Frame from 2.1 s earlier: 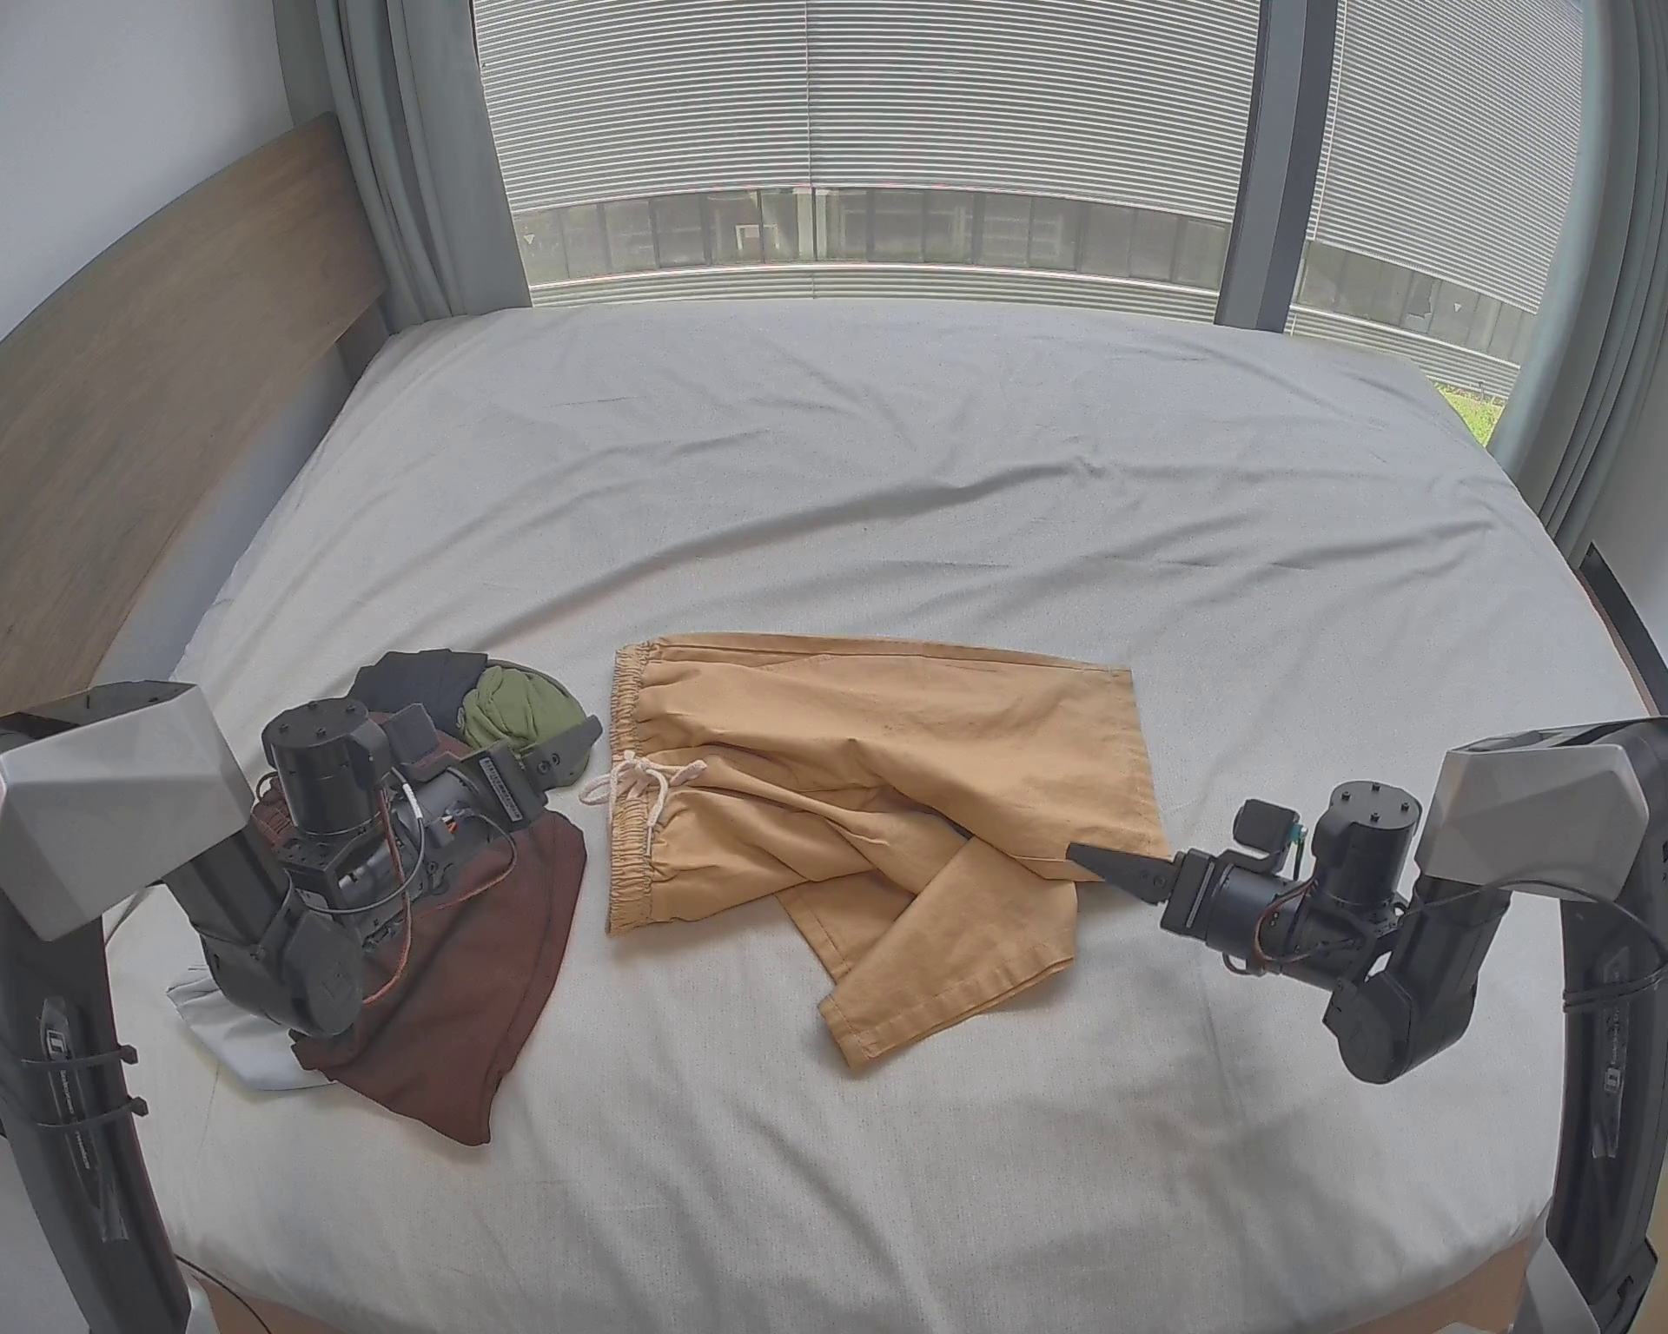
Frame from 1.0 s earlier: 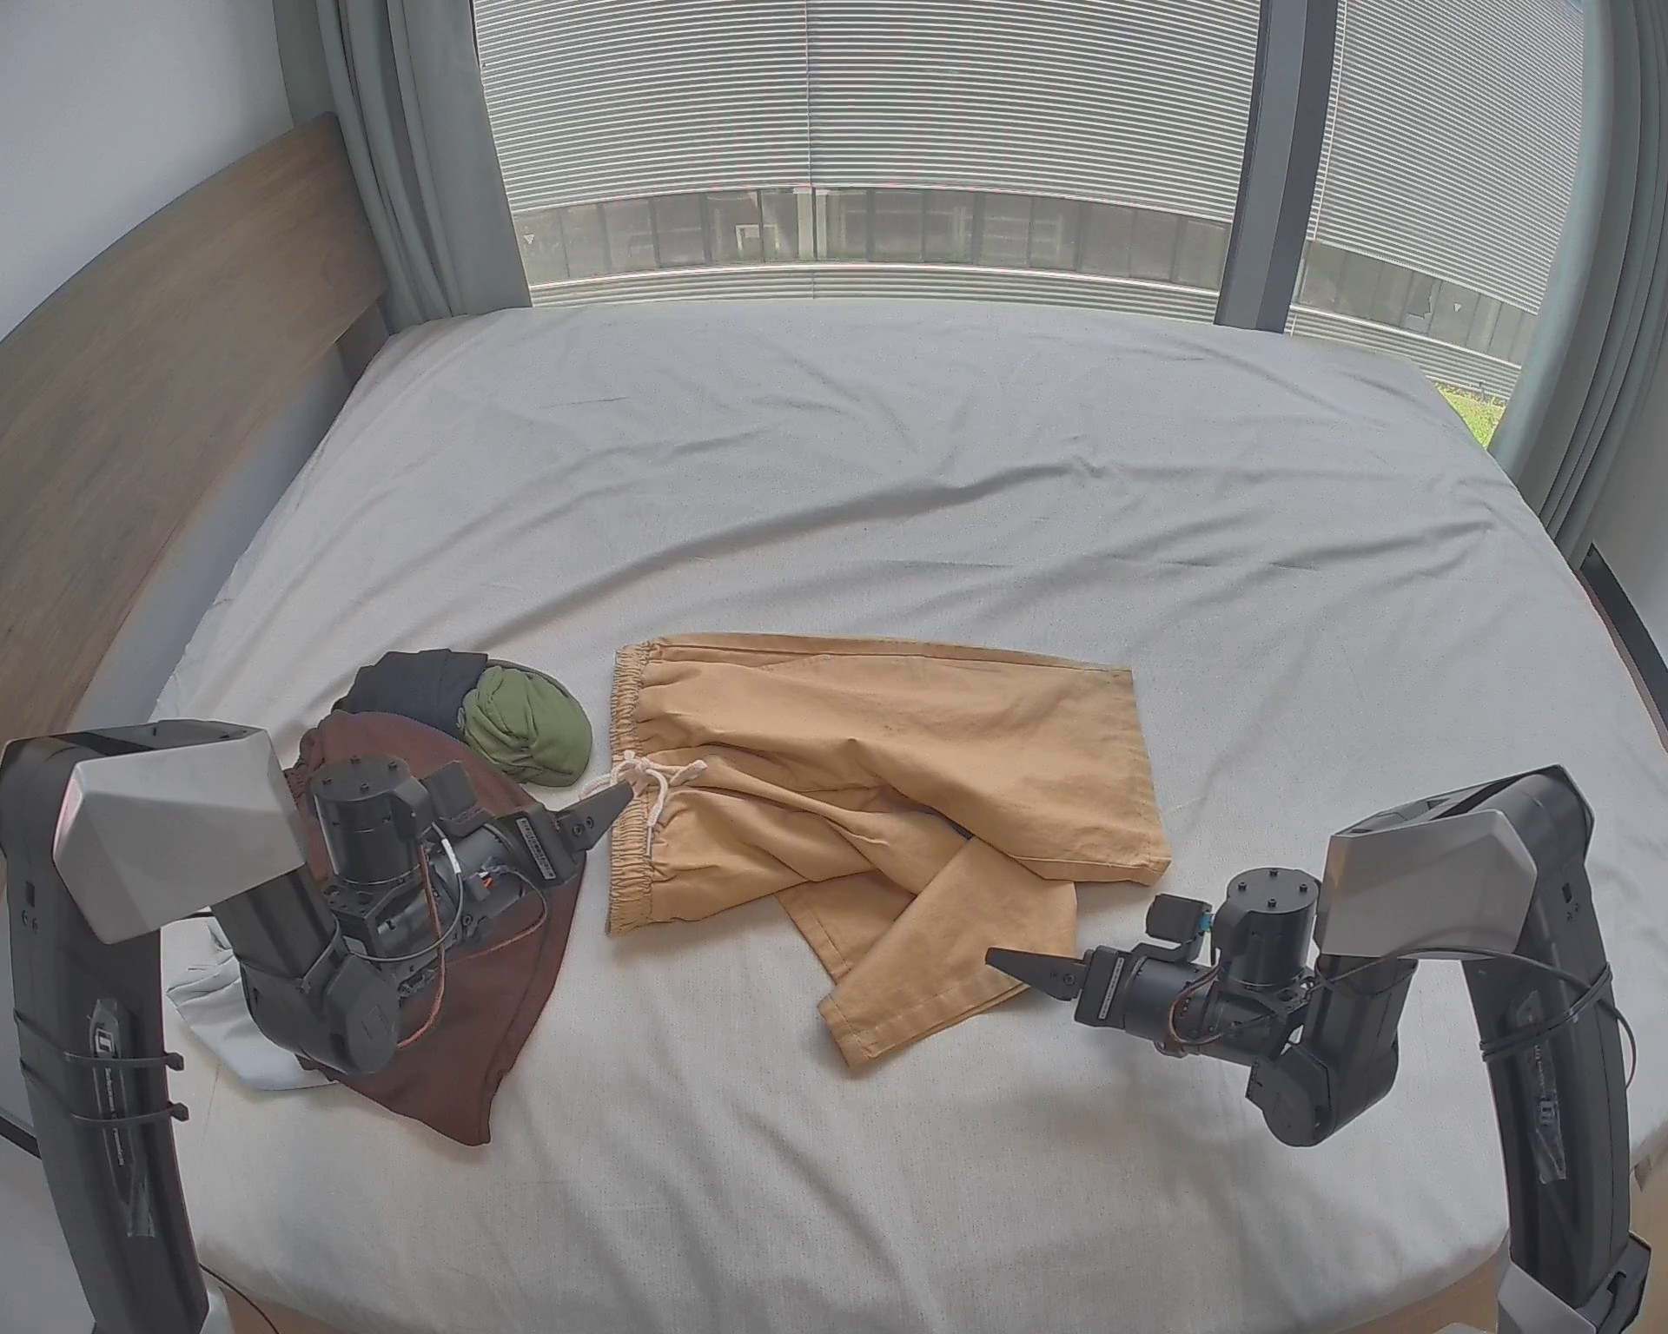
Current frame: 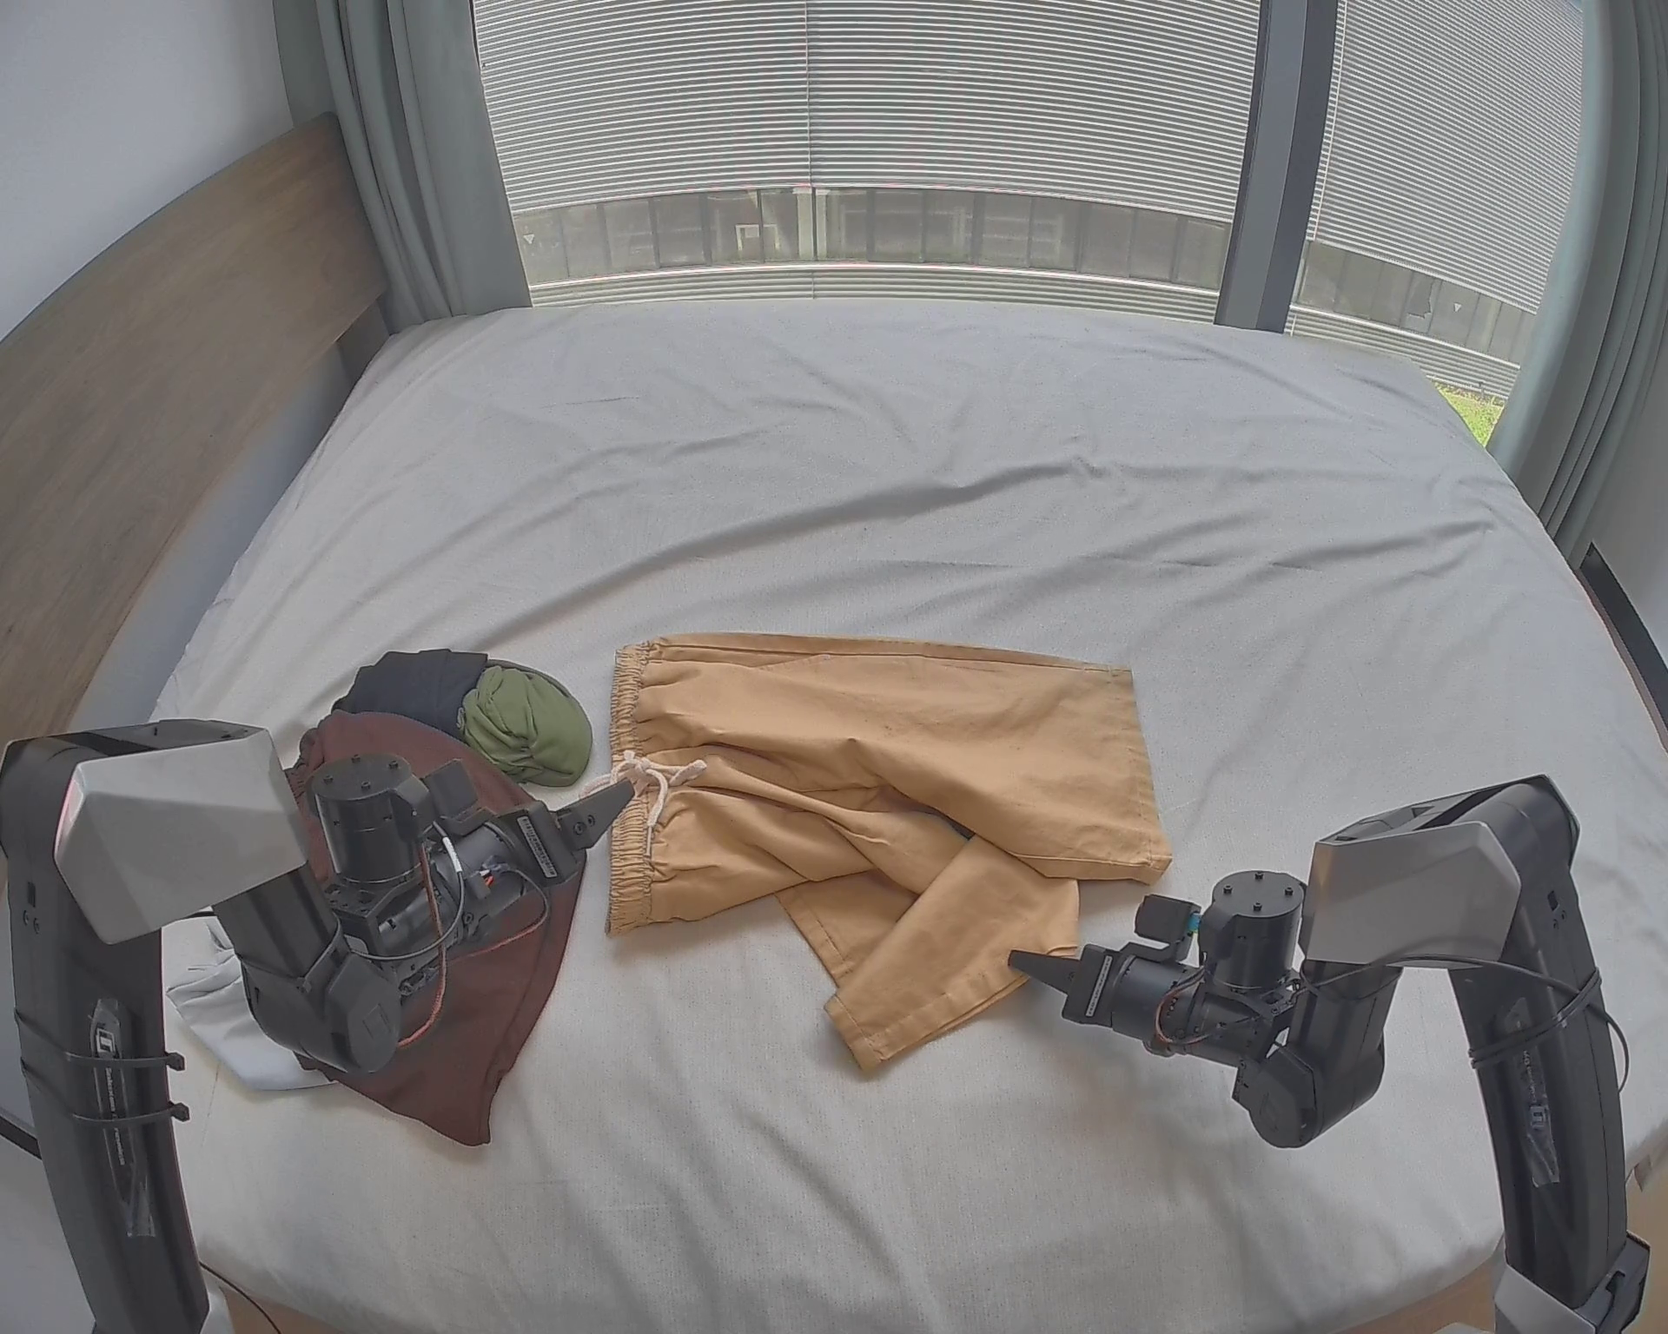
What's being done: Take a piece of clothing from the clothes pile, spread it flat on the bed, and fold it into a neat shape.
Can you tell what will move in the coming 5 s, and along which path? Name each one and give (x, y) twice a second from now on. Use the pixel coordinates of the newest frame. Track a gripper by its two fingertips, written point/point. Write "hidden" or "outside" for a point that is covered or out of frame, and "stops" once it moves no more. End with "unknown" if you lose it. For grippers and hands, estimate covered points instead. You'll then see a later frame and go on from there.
tan shorts: (884, 808) (890, 813) (897, 815) (897, 815) (897, 815) (897, 815) (897, 815) (898, 819) (903, 828) stops
robot's left gripper: (542, 808)/(626, 785) (541, 809)/(625, 786) (546, 822)/(630, 800) (567, 860)/(649, 840) (574, 894)/(660, 890) (583, 907)/(674, 922) (623, 914)/(641, 918) (621, 873)/(627, 873) (606, 848)/(612, 846) (595, 833)/(602, 831) (601, 845)/(607, 843)
robot's right gripper: (1015, 949)/(1018, 950) (1087, 946)/(1090, 947) (1131, 920)/(1133, 921) (1129, 917)/(1132, 918) (1129, 910)/(1132, 911) (1128, 910)/(1130, 912) (1126, 910)/(1129, 911) (1131, 920)/(1134, 922) (1150, 946)/(1153, 946) (1135, 967)/(1138, 967) (1069, 1008)/(1137, 1006)

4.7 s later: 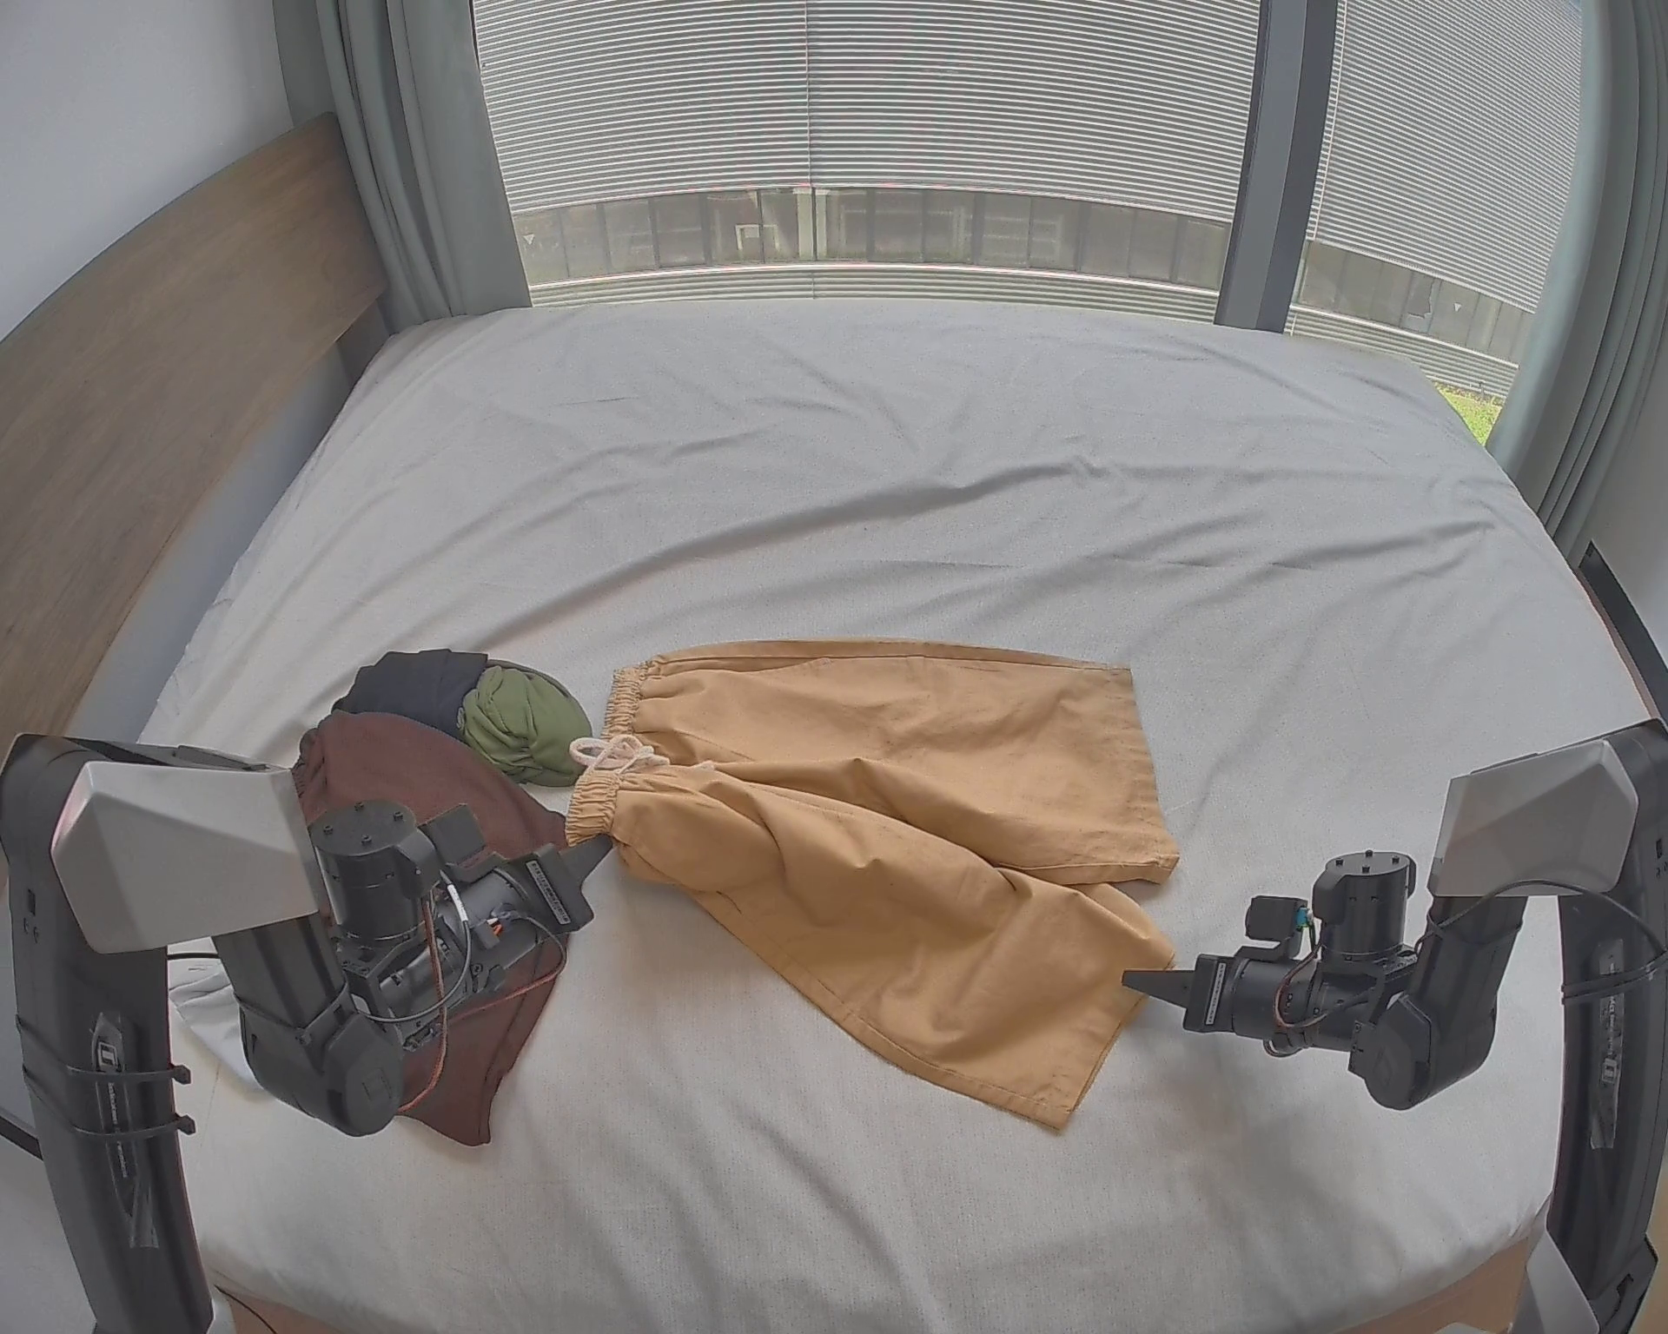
tan shorts: (904, 834) (904, 834) (904, 834) (902, 841) (902, 861) (901, 880) (897, 887) stops
robot's left gripper: (599, 840)/(605, 838) (600, 845)/(606, 843) (599, 843)/(605, 841) (596, 843)/(602, 841) (569, 912)/(576, 909) (546, 974)/(552, 972) (553, 997)/(560, 996) (516, 966)/(603, 940) (516, 931)/(604, 901) (490, 879)/(573, 842) (510, 902)/(595, 868)
robot's right gripper: (1129, 970)/(1144, 971) (1048, 1025)/(1118, 1020) (1057, 1034)/(1088, 1031) (1098, 1044)/(1102, 1044) (1167, 1026)/(1171, 1026) (1210, 1049)/(1213, 1049) (1212, 1064)/(1216, 1064) (1172, 1034)/(1244, 1029) (1154, 973)/(1223, 989) (1121, 996)/(1193, 1017) (1096, 931)/(1161, 957)

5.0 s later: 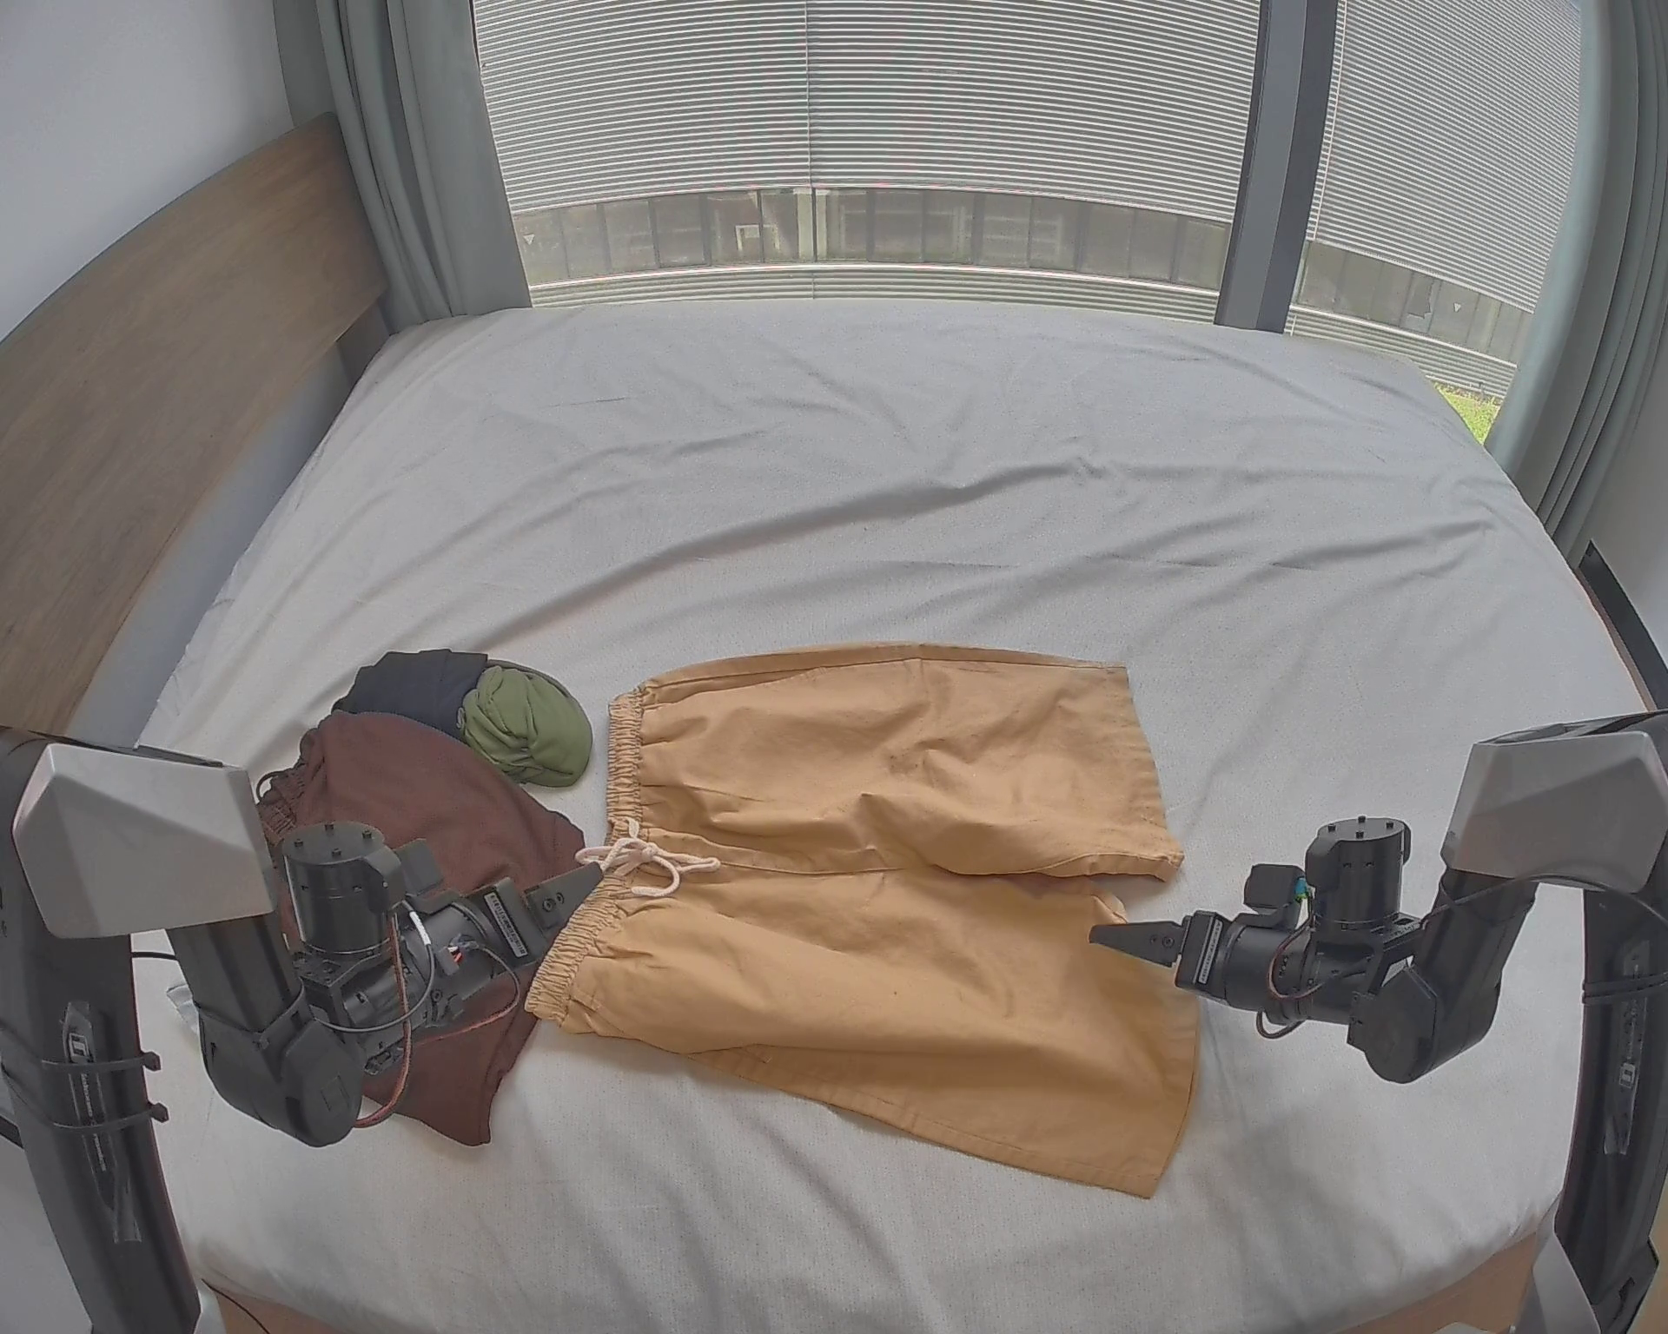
robot's left gripper: (510, 902)/(595, 868) (521, 915)/(607, 883) (525, 922)/(610, 892) (527, 925)/(611, 896) (527, 927)/(612, 897) (528, 926)/(613, 897) (532, 928)/(616, 900) (532, 929)/(617, 901) (533, 929)/(618, 902) (534, 933)/(619, 906) (531, 957)/(617, 930)
robot's right gripper: (1096, 931)/(1161, 957) (1098, 913)/(1155, 947) (1128, 900)/(1182, 943) (1122, 941)/(1183, 985) (1129, 891)/(1188, 937) (1136, 895)/(1194, 942) (1128, 930)/(1190, 980) (1124, 898)/(1187, 951) (1163, 895)/(1166, 898) (1173, 884)/(1175, 886) (1157, 862)/(1198, 897)

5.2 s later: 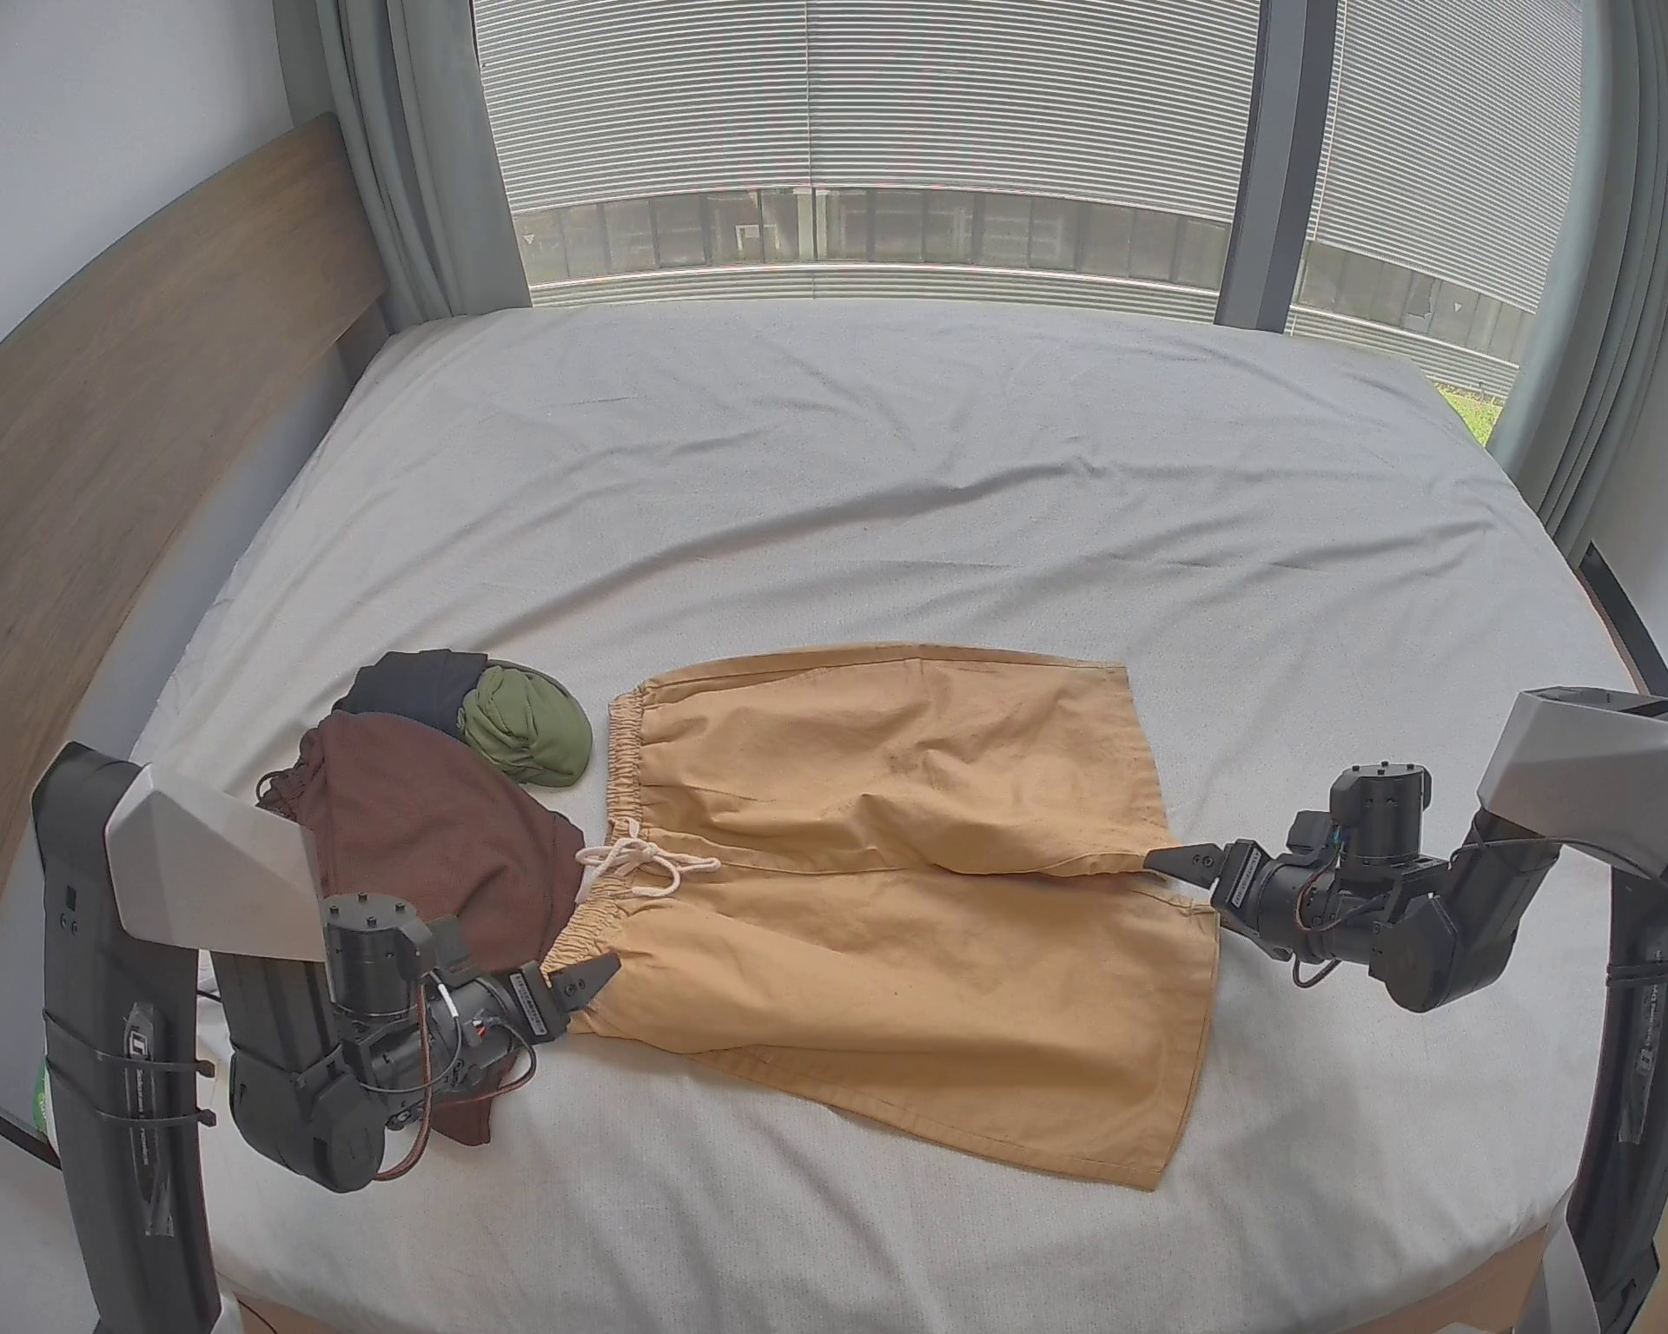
tan shorts: (894, 896) (894, 896) (894, 896) (894, 896) (894, 896) (894, 896) (894, 896) (900, 903) (896, 933) stops
robot's left gripper: (525, 977)/(613, 956) (502, 1001)/(596, 993) (554, 999)/(560, 998) (556, 996)/(562, 995) (557, 995)/(563, 994) (557, 995)/(563, 994) (557, 992)/(563, 992) (550, 969)/(556, 967) (529, 1055)/(535, 1054) (532, 1086)/(539, 1085) (535, 1105)/(542, 1106)
robot's right gripper: (1150, 854)/(1212, 905) (1159, 849)/(1224, 895) (1157, 861)/(1223, 905) (1124, 1010)/(1204, 1020) (1096, 1119)/(1183, 1117) (1086, 1142)/(1174, 1136) (1132, 1144)/(1137, 1143) (1193, 1146)/(1197, 1146) (1214, 1158)/(1218, 1158) (1217, 1165)/(1221, 1165) (1227, 1153)/(1231, 1153)

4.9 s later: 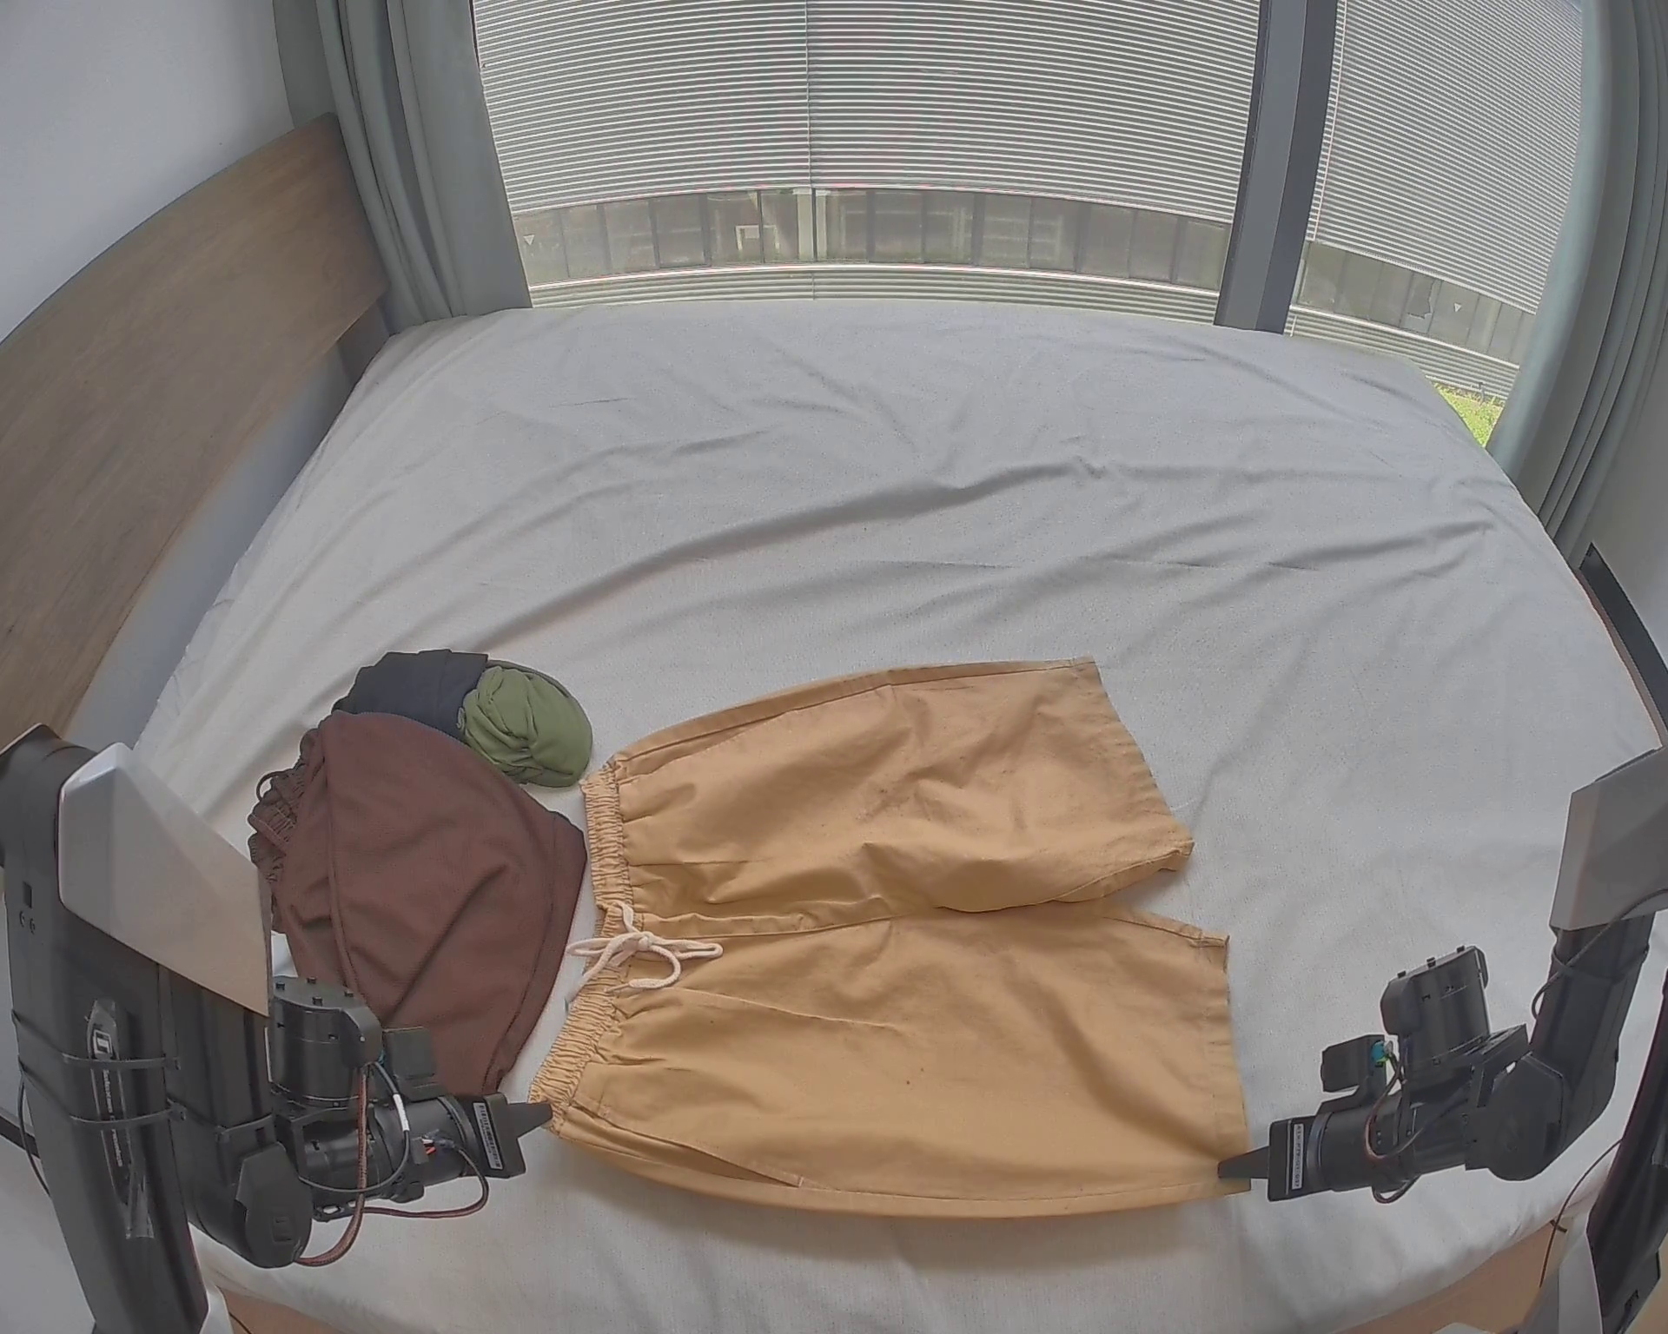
tan shorts: (891, 951) (892, 918) (893, 885) (895, 859) (896, 846) (898, 832) (897, 816) (892, 807) stops
robot's left gripper: (536, 1108)/(542, 1108) (537, 1056)/(543, 1056) (550, 945)/(555, 944) (546, 909)/(552, 907) (547, 888)/(552, 885) (540, 861)/(545, 858) (535, 828)/(539, 824) (531, 811)/(536, 807) (535, 805)/(539, 800) (544, 791)/(548, 787) (561, 781)/(565, 777)
robot's right gripper: (1224, 1164)/(1228, 1164) (1238, 1085)/(1241, 1085) (1242, 995)/(1246, 995) (1245, 897)/(1248, 897) (1239, 837)/(1243, 838) (1228, 783)/(1231, 784) (1215, 717)/(1218, 719) (1185, 677)/(1189, 679) (1165, 658)/(1169, 660) (1141, 646)/(1145, 648) (1136, 652)/(1140, 654)

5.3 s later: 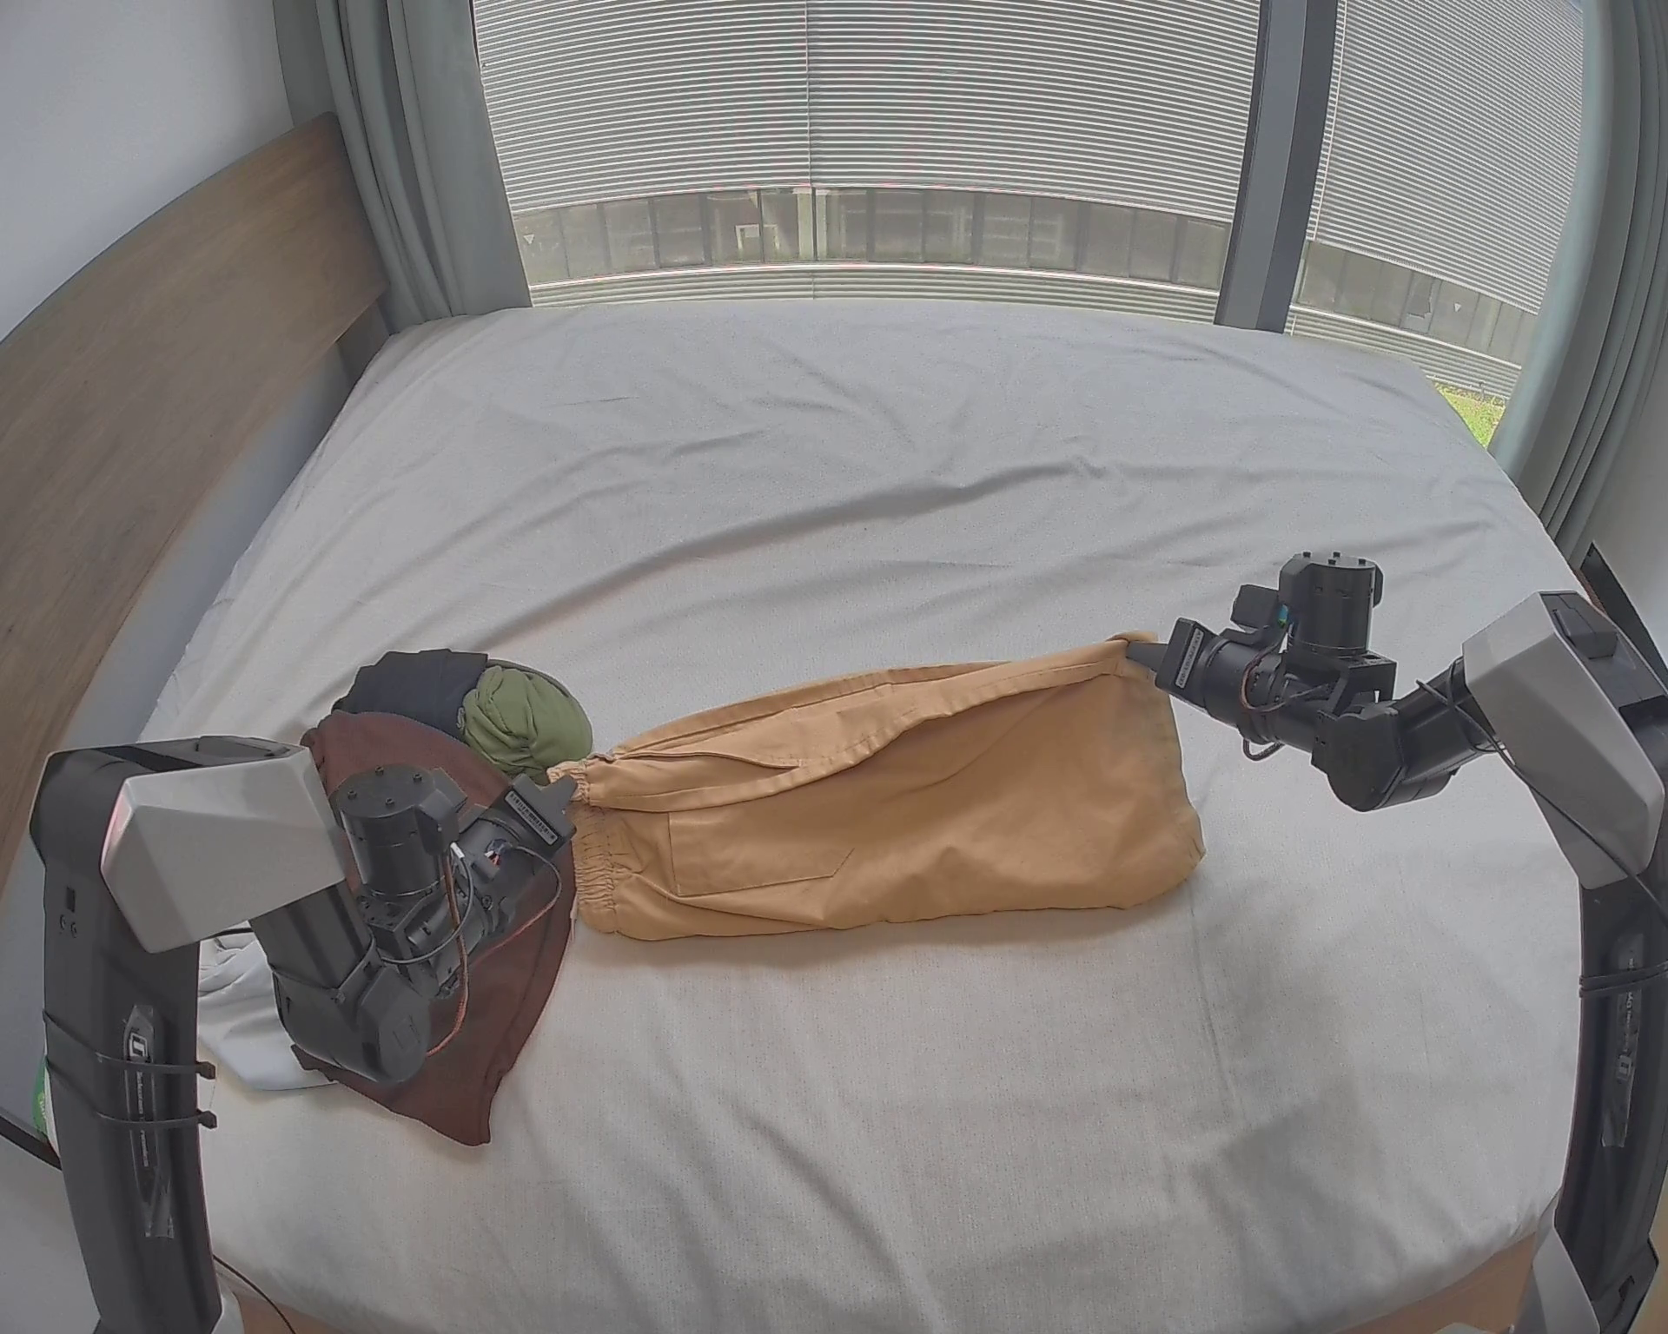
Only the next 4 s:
robot's left gripper: (565, 785)/(569, 780) (537, 794)/(590, 721) (513, 778)/(568, 701) (502, 774)/(581, 733) (509, 818)/(599, 795) (512, 827)/(602, 803) (516, 836)/(605, 812) stops
robot's right gripper: (1133, 646)/(1136, 648) (1100, 614)/(1171, 651) (1102, 687)/(1176, 721) (1144, 791)/(1215, 813) (1129, 844)/(1199, 869) (1099, 879)/(1168, 908) (1069, 879)/(1136, 911) (1027, 835)/(1090, 875) (1012, 821)/(1070, 861)

